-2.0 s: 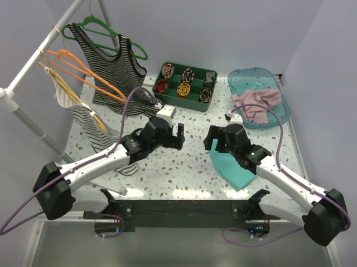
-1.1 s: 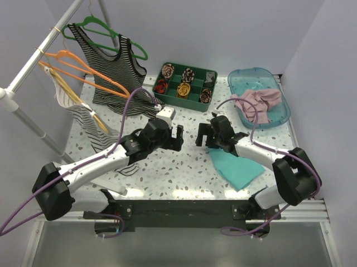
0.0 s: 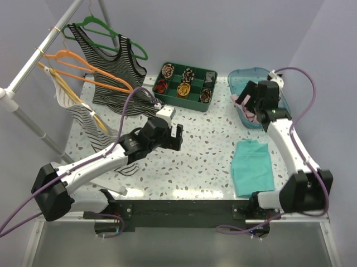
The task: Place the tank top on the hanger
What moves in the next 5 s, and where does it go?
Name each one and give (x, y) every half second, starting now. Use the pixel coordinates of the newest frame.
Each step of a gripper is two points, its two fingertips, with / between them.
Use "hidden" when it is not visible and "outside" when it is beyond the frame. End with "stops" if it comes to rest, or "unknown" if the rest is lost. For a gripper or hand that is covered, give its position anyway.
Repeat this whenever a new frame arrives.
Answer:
pink tank top: (257, 103) (256, 105) (254, 105) (246, 86) (213, 119) (207, 147) (209, 144) (209, 142) (212, 143) (210, 142) (197, 123)
robot's left gripper: (163, 135)/(182, 140) (163, 132)/(182, 138) (163, 132)/(182, 137) (161, 120)/(181, 124) (154, 114)/(175, 116) (154, 142)/(172, 145) (157, 148)/(174, 151) (170, 149)/(185, 153) (187, 148)/(197, 152) (191, 149)/(191, 149) (175, 85)/(175, 85)
robot's right gripper: (241, 99)/(258, 108) (243, 100)/(257, 109) (252, 100)/(252, 100) (248, 30)/(248, 30) (231, 54)/(231, 54) (214, 121)/(228, 124) (194, 186)/(205, 182) (203, 176)/(203, 176) (220, 169)/(221, 169) (221, 155)/(221, 155) (224, 86)/(224, 86)

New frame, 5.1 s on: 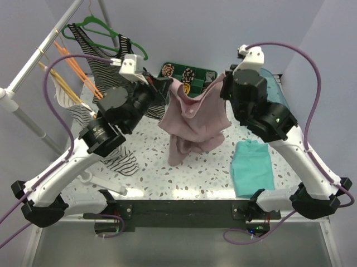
pink tank top: (195, 120) (189, 132) (186, 150) stops
orange hanger: (79, 74) (78, 73) (79, 73) (79, 74) (79, 74) (77, 69) (73, 65) (76, 65) (76, 62) (92, 51) (137, 69)
robot's left gripper: (172, 79)/(172, 79) (167, 90)/(167, 90) (161, 134)/(177, 137) (145, 82)/(166, 82) (75, 58)/(99, 49) (52, 68)/(74, 57) (35, 76)/(56, 63) (35, 77)/(57, 64) (35, 76)/(56, 64) (40, 74)/(61, 62) (70, 69)/(95, 60)
robot's right gripper: (227, 78)/(227, 78) (227, 96)/(228, 96) (210, 140)/(227, 139) (182, 106)/(197, 101) (114, 103)/(125, 92) (97, 98)/(107, 87) (96, 105)/(102, 99) (100, 96)/(101, 96) (104, 87)/(105, 87) (116, 80)/(116, 80) (154, 95)/(154, 95)

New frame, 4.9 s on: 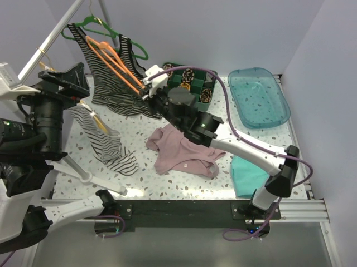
orange hanger: (114, 62) (208, 90) (222, 119) (212, 130) (209, 135) (203, 140) (198, 144) (192, 146) (189, 147) stops
robot's left gripper: (59, 71)/(83, 61) (140, 91)/(163, 92) (152, 151)/(165, 154) (155, 165)/(165, 168) (161, 143)/(162, 143) (167, 132)/(168, 132) (167, 127)/(168, 127) (164, 126)/(165, 126) (156, 123)/(166, 124) (155, 139)/(165, 140) (157, 139)/(157, 139)
robot's right gripper: (141, 91)/(141, 90) (217, 121)/(217, 121) (233, 145)/(234, 144) (227, 152)/(228, 152) (231, 155)/(231, 155) (225, 161)/(225, 161) (221, 164)/(221, 164) (215, 165)/(215, 165) (212, 168)/(212, 168) stops

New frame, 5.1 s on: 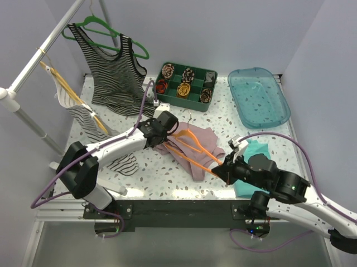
orange hanger: (189, 148) (190, 146) (185, 144) (184, 142) (179, 142) (179, 142) (178, 142) (178, 142) (178, 141) (177, 141) (175, 140)
robot's left gripper: (157, 135)/(158, 135) (156, 130)/(156, 130) (156, 127)/(156, 127) (156, 127)/(156, 127) (158, 128)/(158, 128) (158, 125)/(160, 126) (161, 123)/(171, 126) (171, 117)/(183, 123) (179, 121)/(186, 124) (182, 124)/(183, 125) (178, 121)/(178, 121)
robot's right gripper: (212, 169)/(212, 169) (213, 169)/(213, 169) (207, 166)/(207, 166) (205, 164)/(205, 164) (199, 164)/(199, 164) (197, 164)/(198, 164) (197, 165)/(198, 165) (198, 165)/(198, 165) (198, 165)/(198, 165) (198, 165)/(198, 165) (198, 163)/(209, 158)

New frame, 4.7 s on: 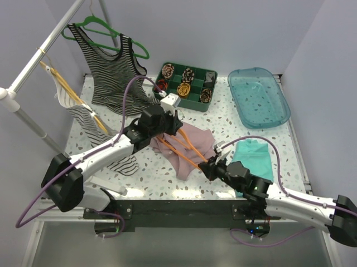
pink tank top: (183, 146) (181, 146) (178, 145) (177, 144) (176, 144) (177, 143) (178, 142) (178, 141) stops
orange hanger: (176, 140) (175, 140) (175, 138) (174, 136) (174, 136) (172, 136) stops
robot's left gripper: (181, 123)/(181, 124) (174, 119)/(174, 119) (172, 116)/(172, 116) (171, 116)/(171, 116) (170, 116)/(170, 116) (168, 115)/(168, 115) (163, 116)/(163, 116) (161, 116)/(162, 116) (162, 116)/(162, 116) (162, 116)/(162, 116) (164, 118)/(165, 118)
robot's right gripper: (198, 164)/(200, 163) (205, 157)/(219, 154) (193, 164)/(204, 160) (179, 171)/(189, 167) (179, 165)/(180, 165) (197, 159)/(197, 159) (206, 156)/(207, 156) (211, 154)/(211, 154) (215, 152)/(215, 152) (217, 146)/(217, 146) (203, 137)/(203, 137)

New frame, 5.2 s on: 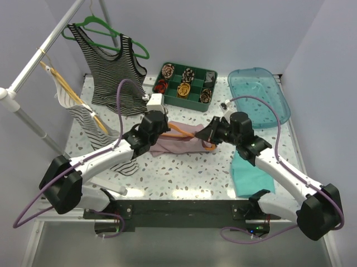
pink tank top: (178, 139) (179, 140) (177, 139) (174, 135) (172, 134) (170, 134) (169, 134) (169, 133) (169, 133) (167, 127) (164, 118)
orange hanger: (171, 135) (174, 135) (175, 130) (173, 120) (171, 117) (166, 114) (163, 113) (163, 112) (163, 111) (166, 104) (162, 95)
robot's left gripper: (166, 118)/(166, 118) (169, 114)/(170, 114) (174, 105)/(174, 105) (175, 97)/(175, 97) (172, 94)/(173, 94) (164, 91)/(165, 91) (162, 87)/(162, 87) (161, 87)/(161, 87) (160, 86)/(162, 87) (149, 81)/(170, 86) (129, 70)/(155, 79)
robot's right gripper: (196, 134)/(197, 134) (199, 129)/(208, 130) (200, 126)/(211, 119) (193, 133)/(201, 122) (193, 131)/(201, 122) (196, 134)/(202, 127) (192, 143)/(196, 138) (194, 138)/(196, 137) (194, 138)/(194, 138) (196, 136)/(196, 136) (191, 127)/(192, 127)

